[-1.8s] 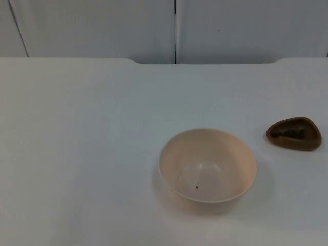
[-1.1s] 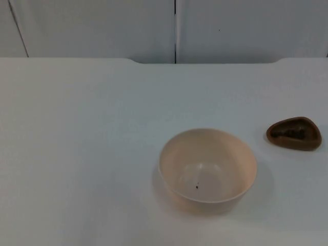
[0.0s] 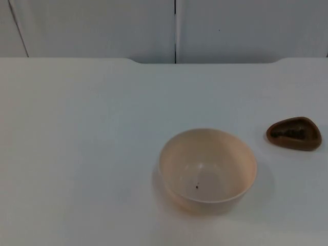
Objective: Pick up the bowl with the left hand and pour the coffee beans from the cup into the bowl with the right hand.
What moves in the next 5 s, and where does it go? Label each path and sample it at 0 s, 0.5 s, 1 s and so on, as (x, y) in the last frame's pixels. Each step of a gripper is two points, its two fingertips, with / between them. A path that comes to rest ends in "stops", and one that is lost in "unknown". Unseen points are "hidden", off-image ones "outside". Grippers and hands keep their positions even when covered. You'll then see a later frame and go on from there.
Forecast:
pale pink bowl: (208, 170) (208, 170) (208, 170) (208, 170) (208, 170) (208, 170) (208, 170) (208, 170) (208, 170) (208, 170) (193, 163)
robot's left gripper: outside outside outside outside (73, 41)/(125, 41) (92, 109)/(139, 107) (124, 136)/(174, 136) (125, 151)/(175, 143) (126, 161)/(174, 152) (128, 166)/(167, 160) (143, 164)/(153, 163)

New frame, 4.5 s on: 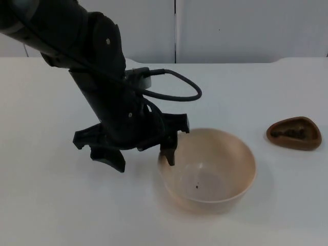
pale pink bowl: (208, 170) (193, 163) (194, 153) (195, 144) (200, 128) (200, 118) (184, 126) (170, 133) (169, 132) stops
robot's left gripper: (128, 166)/(167, 160) (143, 164)/(153, 163) (159, 162)/(160, 162) (157, 127)/(158, 127) (158, 116)/(159, 116) (140, 110)/(141, 110) (129, 116)/(129, 116) (128, 116)/(129, 116) (125, 114)/(125, 114) stops

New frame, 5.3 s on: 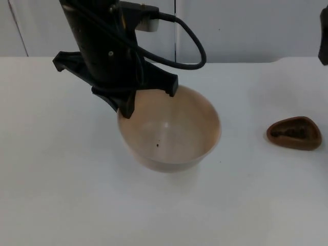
brown triangular cup: (295, 134) (295, 134) (295, 134) (295, 134) (295, 134) (296, 134) (296, 133) (300, 123) (319, 82) hidden hidden
coffee beans: (290, 134) (290, 134) (290, 134) (290, 134) (290, 134) (291, 133) (291, 132) (295, 122) (314, 82) hidden hidden
robot's right gripper: outside (325, 93)/outside (324, 105)/outside (315, 127)/outside (311, 131)/outside (309, 136)/outside (318, 135)/(326, 135) (320, 130)/(326, 131) outside outside outside

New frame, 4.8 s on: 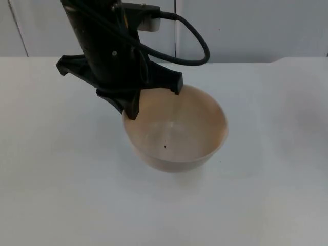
brown triangular cup: hidden (326, 75) (275, 57) (246, 56) (239, 46) (236, 36) (226, 41) (227, 36) (227, 40) (225, 38) (224, 33)
coffee beans: hidden (325, 78) (265, 62) (234, 63) (225, 57) (222, 50) (213, 56) (214, 56) (187, 133) (177, 153) (175, 152)
robot's right gripper: outside outside (302, 46)/(309, 43) (262, 47)/(270, 43) (252, 24)/(259, 17) (247, 8)/(253, 0) (230, 13)/(235, 4) (229, 6)/outside (228, 15)/(232, 6) (227, 5)/outside (226, 2)/outside

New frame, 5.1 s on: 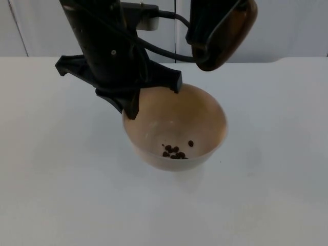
pale pink bowl: (175, 127) (177, 128) (178, 123) (177, 122) (177, 122) (177, 123) (178, 124) (178, 125) (175, 129) (173, 133) (169, 135)
brown triangular cup: (224, 32) (231, 51) (235, 49) (236, 43) (237, 38) (238, 42) (239, 51) (239, 59) (257, 46) (275, 32) (292, 30)
coffee beans: (175, 152) (177, 153) (178, 149) (179, 147) (178, 147) (178, 147) (178, 148) (178, 150) (175, 154) (172, 158) (169, 160)
robot's left gripper: (133, 113)/(134, 113) (134, 113)/(134, 113) (135, 111)/(136, 111) (135, 110)/(136, 111) (135, 110)/(136, 111) (135, 110)/(136, 110) (135, 111)/(135, 111) (135, 111)/(135, 111) (135, 112)/(135, 112) (129, 117)/(130, 117) (126, 122)/(127, 122)
robot's right gripper: (227, 0)/outside (234, 22)/(237, 13) (236, 18)/(240, 9) (238, 12)/(241, 2) (239, 5)/outside (239, 3)/outside (254, 24)/(259, 16) (254, 37)/(260, 31) (277, 16)/(285, 12) (302, 10)/(309, 10) (309, 28)/(315, 27)

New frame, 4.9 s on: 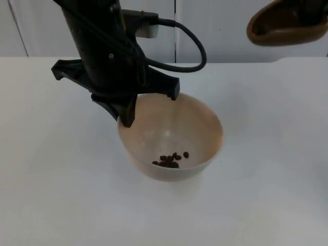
pale pink bowl: (171, 136) (164, 130) (142, 129) (116, 137) (117, 143) stops
brown triangular cup: (289, 21) (303, 64) (310, 93) (298, 104) (277, 123) (269, 146) (267, 151) stops
coffee beans: (170, 161) (165, 155) (147, 153) (124, 159) (126, 163) (127, 163) (127, 163) (127, 163) (128, 162) stops
robot's left gripper: (128, 120)/(128, 120) (132, 115)/(133, 115) (98, 119)/(99, 119) (78, 129)/(79, 129) (82, 141)/(82, 141) (82, 141)/(82, 141) (82, 141)/(83, 141) (82, 141)/(83, 141) (71, 141)/(96, 140) (60, 113)/(100, 111) outside
robot's right gripper: (310, 17)/(316, 16) (310, 70)/(316, 69) outside outside (294, 119)/(300, 119) (289, 145)/(295, 144) (287, 147)/(293, 147) (283, 147)/(297, 146) (275, 122)/(304, 122) (291, 52)/(324, 53) outside

